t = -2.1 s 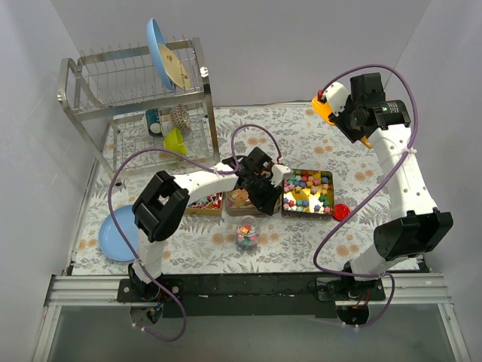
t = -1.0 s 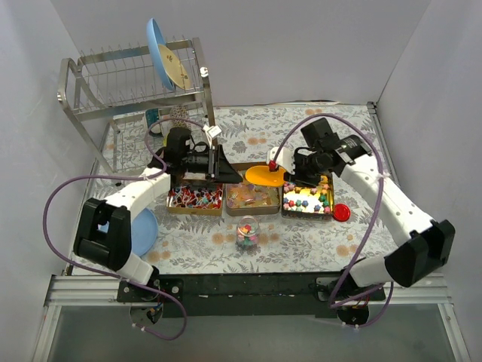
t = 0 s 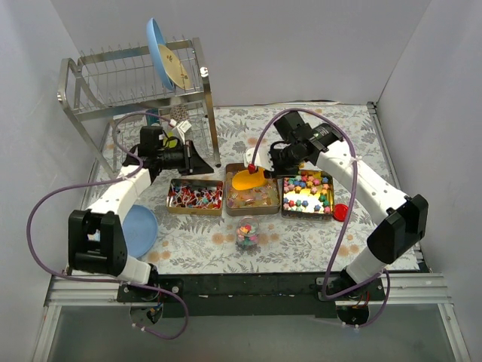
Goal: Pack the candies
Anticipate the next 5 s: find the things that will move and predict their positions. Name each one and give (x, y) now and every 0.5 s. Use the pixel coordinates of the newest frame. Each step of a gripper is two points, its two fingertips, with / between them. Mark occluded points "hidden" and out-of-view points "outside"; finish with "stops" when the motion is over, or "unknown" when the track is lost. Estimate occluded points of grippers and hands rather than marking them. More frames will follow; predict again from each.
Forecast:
orange scoop: (261, 176) (262, 174) (262, 173) (257, 179) (254, 183) (254, 190) (255, 195) stops
robot's left gripper: (214, 171)/(214, 171) (212, 207)/(213, 207) (223, 219)/(224, 219) (226, 220)/(227, 220) (229, 219)/(229, 219) (229, 219)/(230, 219) (231, 219)/(232, 219) (235, 217)/(236, 216) (236, 216)/(236, 216) (228, 203)/(230, 203) (208, 201)/(210, 201)
robot's right gripper: (277, 177)/(275, 170) (294, 160)/(291, 153) (296, 150)/(292, 144) (285, 155)/(280, 150) (275, 173)/(270, 168) (278, 175)/(273, 170) (289, 175)/(285, 170) (276, 183)/(272, 177) (276, 196)/(274, 190) (269, 200)/(268, 194) (266, 200)/(265, 194)

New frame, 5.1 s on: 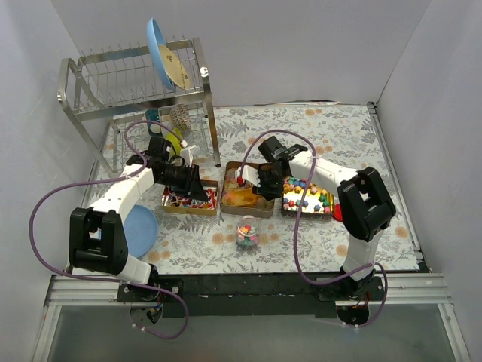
orange scoop: (255, 195) (258, 192) (264, 185) (270, 184) (276, 193) (282, 202) (282, 206) (278, 207) (274, 209) (270, 210) (267, 212)
robot's left gripper: (205, 199)/(208, 199) (201, 193)/(203, 193) (199, 195)/(201, 195) (193, 195)/(198, 196) (188, 199)/(195, 199) (187, 194)/(193, 194) (186, 195)/(192, 194) (180, 191)/(187, 190) (178, 188)/(185, 187) (180, 188)/(187, 187) (183, 187)/(189, 186)
robot's right gripper: (267, 199)/(267, 193) (270, 196)/(269, 190) (277, 193)/(278, 187) (282, 187)/(283, 180) (295, 191)/(294, 183) (301, 203)/(299, 195) (300, 200)/(296, 193) (298, 195)/(294, 188) (297, 193)/(292, 187) (296, 192)/(290, 185) (291, 189)/(285, 183)

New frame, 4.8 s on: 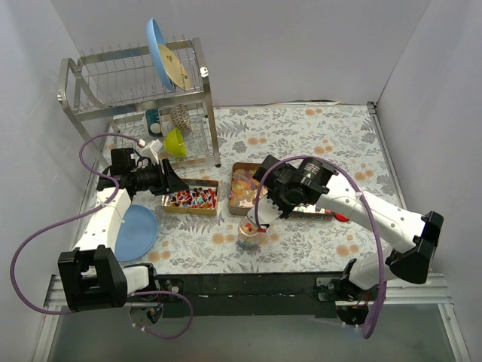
orange scoop: (267, 211) (261, 205) (248, 187) (237, 172) (245, 171) (266, 172) (266, 173) (259, 177) (252, 184) (256, 188) (262, 187)
robot's left gripper: (182, 188)/(188, 186) (184, 188)/(190, 186) (197, 178)/(197, 178) (203, 178)/(203, 178) (206, 177)/(207, 177) (205, 199)/(206, 198) (225, 207)/(225, 207) (230, 206)/(230, 205) (231, 207)/(231, 207) stops
robot's right gripper: (294, 190)/(288, 184) (282, 186)/(276, 181) (290, 178)/(286, 170) (253, 171)/(251, 163) (252, 178)/(249, 170) (289, 171)/(288, 164) (303, 154)/(299, 147) (290, 158)/(286, 153) (269, 168)/(265, 162) (281, 172)/(277, 166) (289, 171)/(284, 166)

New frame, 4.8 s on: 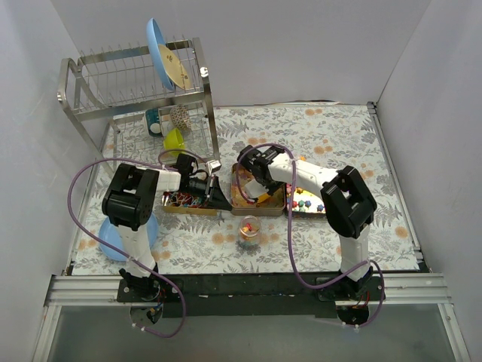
orange scoop: (264, 189) (257, 185) (254, 186) (254, 188) (253, 189) (253, 188) (260, 189) (266, 191) (268, 200) (265, 214) (264, 217)
robot's left gripper: (232, 209)/(233, 208) (233, 209)/(233, 209) (232, 209)/(232, 208) (233, 209)/(233, 208) (229, 192)/(230, 192) (208, 203)/(208, 203) (202, 200)/(204, 200) (197, 203)/(198, 203) (188, 188)/(189, 188) (186, 187)/(187, 187) (183, 187)/(184, 187)
robot's right gripper: (292, 174)/(288, 169) (277, 169)/(273, 164) (272, 181)/(268, 175) (269, 192)/(268, 186) (269, 192)/(268, 186) (269, 192)/(268, 186) (275, 186)/(274, 179) (285, 184)/(283, 177) (291, 195)/(288, 187) (297, 203)/(293, 196) (297, 198)/(292, 191)

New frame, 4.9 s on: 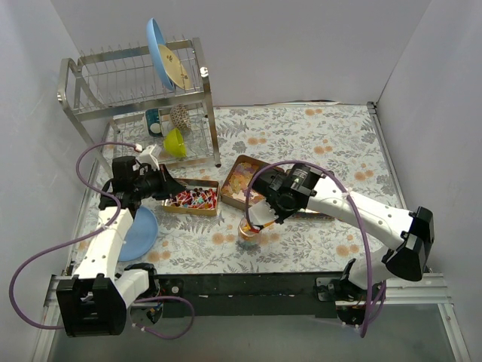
orange scoop: (264, 217) (265, 214) (265, 211) (315, 171) (339, 151) (345, 151) (349, 153) (345, 152) stops
red jar lid: hidden hidden hidden (345, 213) (345, 213) (345, 213) (345, 213) hidden (348, 213) (359, 187) (359, 173)
robot's left gripper: (184, 187)/(185, 187) (183, 186)/(184, 186) (183, 188)/(184, 187) (190, 188)/(192, 188) (209, 193)/(219, 195) (201, 180)/(221, 182) (210, 178)/(229, 179) (216, 174)/(233, 175) (216, 176)/(233, 180) (213, 187)/(223, 203) (224, 224)/(228, 248)
robot's right gripper: (298, 199)/(293, 193) (292, 189)/(286, 182) (292, 186)/(286, 180) (337, 176)/(338, 169) (350, 161)/(355, 157) (349, 169)/(362, 163) (346, 219)/(347, 197) (345, 219)/(340, 197) (348, 220)/(344, 203) (362, 204)/(366, 187) (360, 176)/(370, 160)

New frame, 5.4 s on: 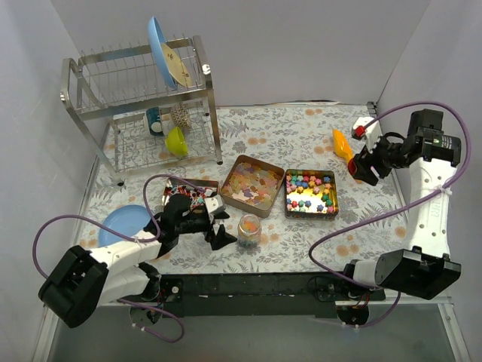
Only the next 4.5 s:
glass candy jar: (249, 232) (250, 232) (252, 232) (255, 232) (257, 234) (260, 235) stops
red jar lid: (355, 167) (305, 183) (292, 203) (280, 218) (271, 225) (270, 225) (261, 229) stops
robot's left gripper: (230, 217)/(238, 239) (235, 229)/(240, 252) (242, 231)/(247, 254) (250, 229)/(255, 251) (251, 231)/(256, 254) (256, 233)/(260, 253) (257, 233)/(260, 254) (257, 234)/(260, 254) (257, 234)/(260, 254) (257, 238)/(258, 259)
robot's right gripper: (353, 175)/(363, 158) (300, 189)/(302, 170) (295, 210)/(293, 191) (286, 226)/(280, 207) (277, 232)/(270, 214) (276, 231)/(269, 213) (267, 235)/(259, 217) (265, 236)/(257, 218) (285, 243)/(278, 218) (265, 207)/(264, 204)

